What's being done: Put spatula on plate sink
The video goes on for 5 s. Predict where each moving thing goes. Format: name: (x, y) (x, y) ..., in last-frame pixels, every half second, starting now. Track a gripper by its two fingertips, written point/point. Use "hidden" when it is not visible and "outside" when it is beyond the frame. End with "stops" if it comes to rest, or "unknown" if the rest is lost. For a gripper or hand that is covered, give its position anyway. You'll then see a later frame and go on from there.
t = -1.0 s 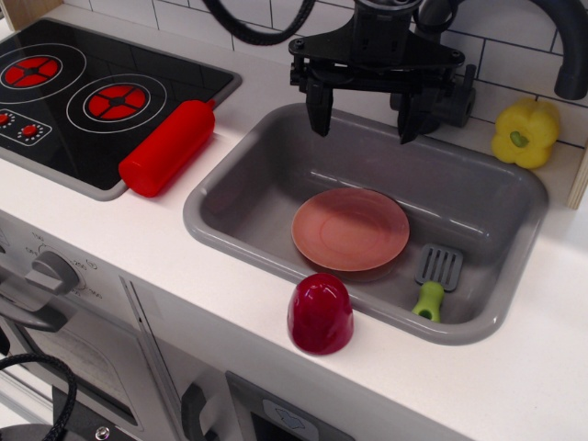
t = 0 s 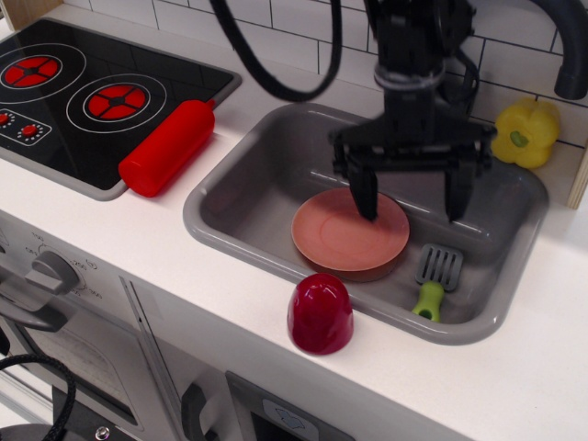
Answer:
green-handled grey spatula: (435, 282) (435, 282) (435, 282) (432, 281) (427, 280) (420, 279) (429, 266) (408, 203) (353, 174) (350, 187) (350, 226)
black robot gripper: (369, 219)/(454, 220) (374, 258)/(456, 264) (373, 291)/(452, 300) (369, 306)/(443, 320) (379, 309)/(440, 321) (389, 312)/(428, 318) (406, 295)/(444, 300) (386, 233)/(419, 235) (333, 204)/(367, 206) (329, 215)/(364, 218) (323, 244)/(367, 253)

